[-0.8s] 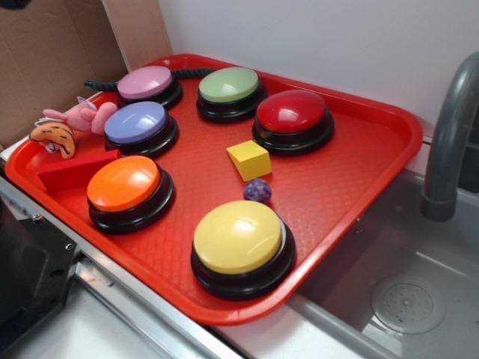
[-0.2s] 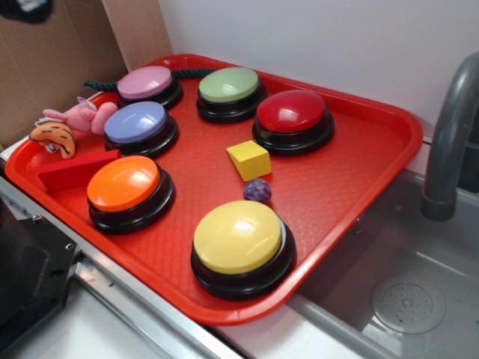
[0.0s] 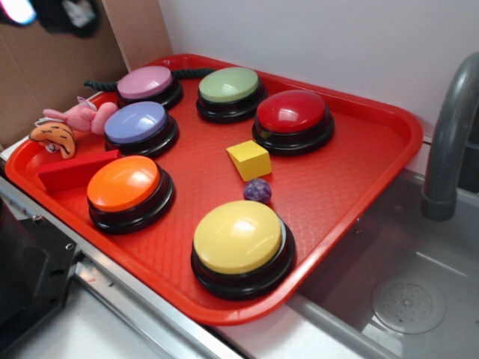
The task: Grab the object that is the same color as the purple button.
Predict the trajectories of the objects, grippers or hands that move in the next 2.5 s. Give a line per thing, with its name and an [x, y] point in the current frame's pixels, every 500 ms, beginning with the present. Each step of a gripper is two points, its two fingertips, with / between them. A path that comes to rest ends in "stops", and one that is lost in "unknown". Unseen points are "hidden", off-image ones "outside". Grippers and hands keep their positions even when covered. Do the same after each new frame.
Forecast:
robot's right gripper: [34, 25]/[81, 30] [116, 67]/[182, 64] [197, 149]/[266, 136] [225, 188]/[291, 180] [245, 202]/[291, 196] [242, 194]/[285, 194]

